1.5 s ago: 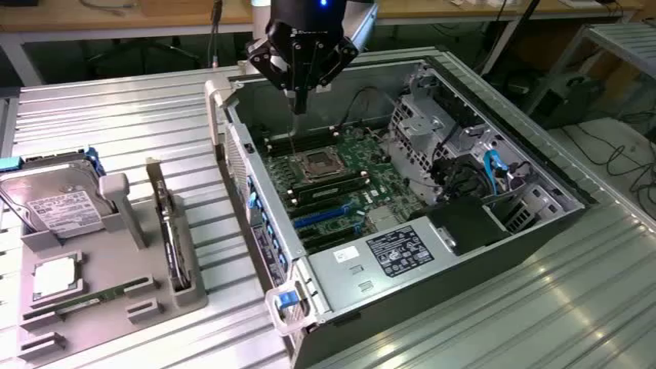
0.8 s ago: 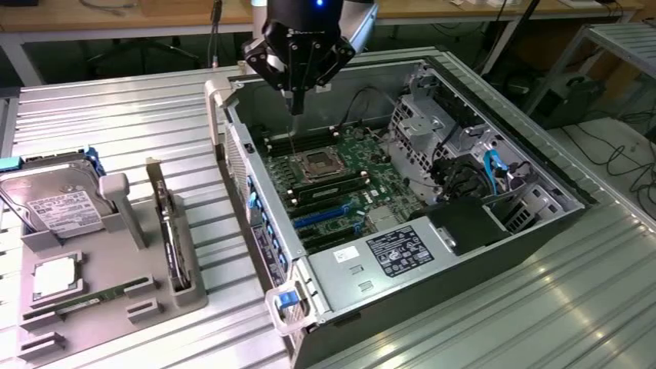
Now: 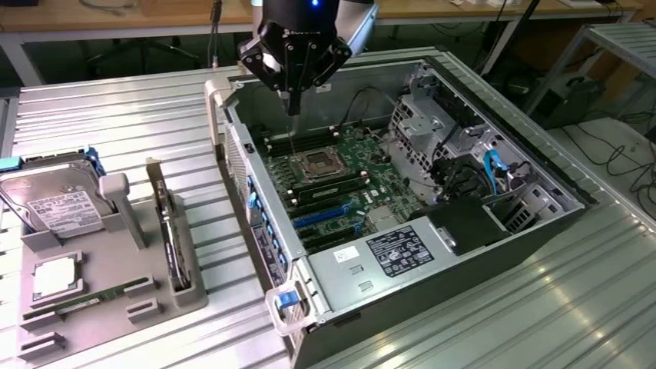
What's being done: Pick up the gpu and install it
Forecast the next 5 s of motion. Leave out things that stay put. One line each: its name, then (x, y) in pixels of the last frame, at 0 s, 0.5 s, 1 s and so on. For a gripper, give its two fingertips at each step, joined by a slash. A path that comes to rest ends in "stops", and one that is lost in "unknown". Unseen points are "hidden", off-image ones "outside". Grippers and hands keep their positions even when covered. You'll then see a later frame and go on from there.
gripper: (293, 111)/(293, 111) (291, 112)/(290, 112) (289, 112)/(288, 112) (288, 112)/(287, 112) (287, 112)/(286, 112) (286, 113)/(285, 113) (284, 113)/(284, 113) (283, 113)/(283, 113) stops

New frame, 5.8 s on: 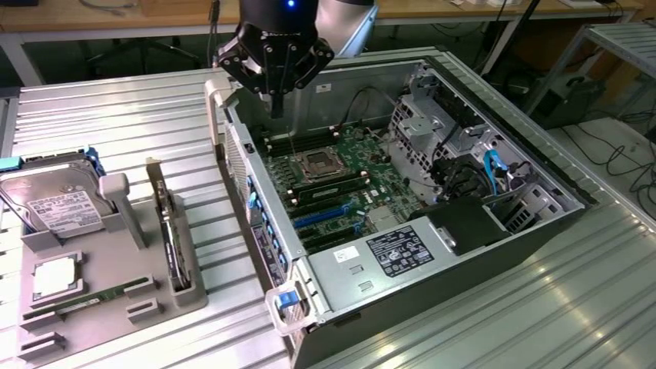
gripper: (276, 114)/(276, 114) (275, 115)/(274, 115) (273, 115)/(273, 115) (271, 115)/(270, 115) (267, 116)/(267, 116) (261, 118)/(261, 118) (257, 119)/(256, 119) (253, 120)/(252, 120) (246, 123)/(246, 123) (240, 127)/(240, 127) (235, 130)/(234, 131)

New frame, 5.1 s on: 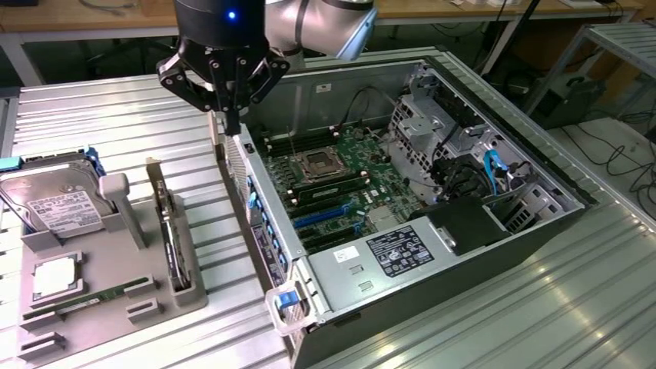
gripper: (233, 131)/(233, 131) (224, 135)/(224, 135) (217, 137)/(216, 137) (208, 139)/(208, 139) (199, 142)/(199, 142) (190, 144)/(190, 144) (182, 146)/(181, 146) (173, 148)/(172, 148) (165, 150)/(165, 150) (156, 152)/(156, 152) (144, 155)/(143, 156)

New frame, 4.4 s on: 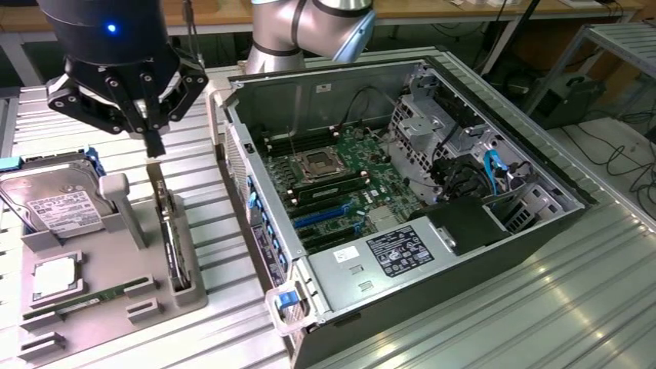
gripper: (158, 152)/(158, 152) (146, 155)/(145, 155) (136, 158)/(135, 158) (127, 160)/(126, 161) (126, 161)/(125, 161) (125, 161)/(125, 161) (126, 161)/(125, 161) (133, 159)/(117, 163) (142, 156)/(107, 165) (151, 152)/(96, 166) (154, 154)/(95, 168)

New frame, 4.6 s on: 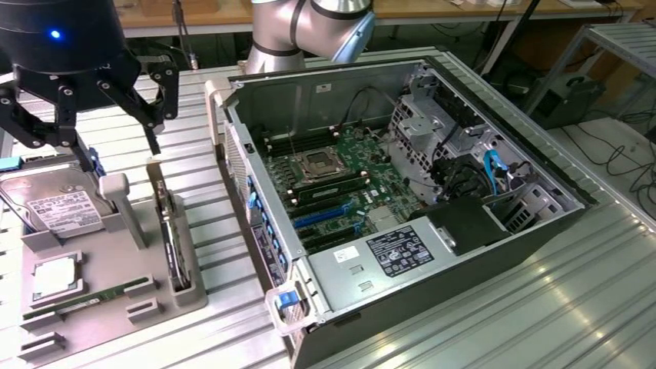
gripper: (153, 151)/(93, 166) (155, 155)/(95, 168) (155, 157)/(96, 170) (156, 160)/(98, 173) (158, 164)/(100, 177) (159, 168)/(102, 181) (160, 173)/(105, 186) (162, 178)/(107, 192) (165, 182)/(111, 195) (168, 186)/(115, 199) (170, 190)/(118, 204)

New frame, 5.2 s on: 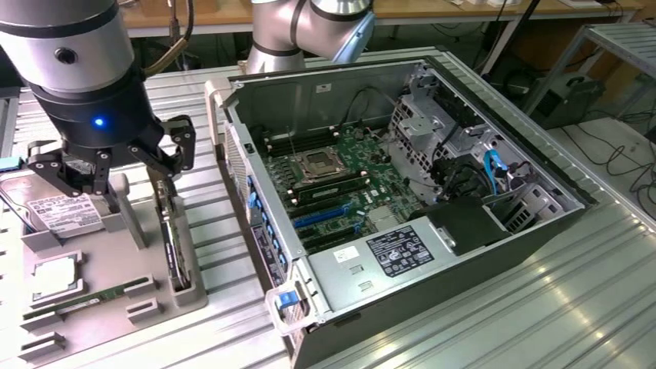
gripper: (171, 192)/(119, 206) (173, 197)/(122, 210) (175, 201)/(125, 215) (176, 206)/(127, 220) (179, 217)/(132, 231) (181, 222)/(135, 236) (183, 226)/(138, 239) (186, 230)/(141, 243) (187, 233)/(142, 247) stops

